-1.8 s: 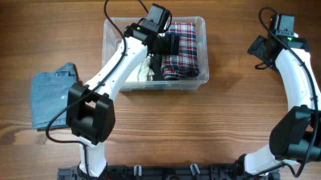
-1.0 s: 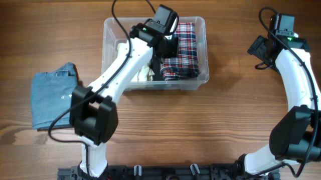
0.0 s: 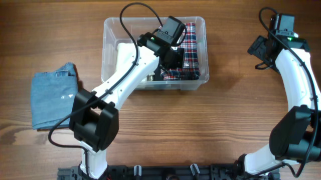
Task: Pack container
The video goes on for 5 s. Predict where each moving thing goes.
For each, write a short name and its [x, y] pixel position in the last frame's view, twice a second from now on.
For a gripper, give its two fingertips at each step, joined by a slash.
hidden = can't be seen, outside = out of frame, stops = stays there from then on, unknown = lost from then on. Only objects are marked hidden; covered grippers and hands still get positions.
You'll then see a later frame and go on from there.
folded blue jeans: [54, 98] [54, 98] [54, 98] [54, 98] [54, 98] [54, 98] [56, 95] [62, 83] [64, 80] [67, 78] [68, 76]
robot's left gripper: [177, 62]/[177, 62] [170, 49]/[170, 49] [168, 56]/[168, 56] [141, 43]/[162, 42] [36, 82]/[62, 63] [49, 101]/[49, 101] [61, 110]/[61, 110] [78, 78]/[78, 78] [63, 70]/[68, 56] [49, 97]/[61, 79] [54, 95]/[64, 80]

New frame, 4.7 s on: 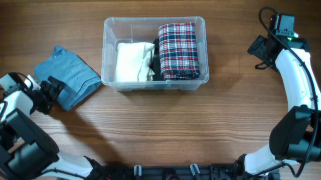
folded blue jeans: [68, 78] [69, 76] [74, 72] [96, 62] [117, 52] [132, 48] [136, 53] [135, 55] stops
robot's left gripper: [55, 102]/[66, 84] [60, 91]/[67, 80] [66, 81]/[67, 80] [65, 38]/[66, 38] [120, 43]/[121, 42] [126, 52]/[127, 52] [129, 58]/[130, 58] [118, 55]/[132, 50] [105, 37]/[127, 32] [116, 55]/[138, 50] [124, 44]/[138, 40]

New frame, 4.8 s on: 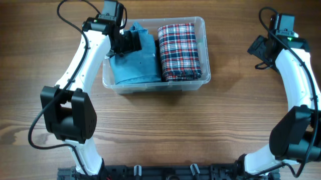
robot's left gripper: [118, 52]/[140, 46] [133, 46]/[138, 45] [130, 46]/[141, 43] [97, 53]/[127, 47] [93, 61]/[124, 55] [90, 88]/[115, 84] [100, 92]/[123, 98] [100, 95]/[124, 101] [92, 90]/[118, 96] [95, 94]/[119, 98] [95, 94]/[119, 98]

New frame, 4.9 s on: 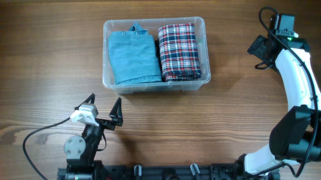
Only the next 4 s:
robot's right gripper: [257, 50]/[278, 64] [267, 36]/[290, 54] [319, 52]/outside [268, 63]/[297, 74] [239, 88]/[265, 90] [234, 89]/[260, 88] [231, 91]/[256, 91] stops

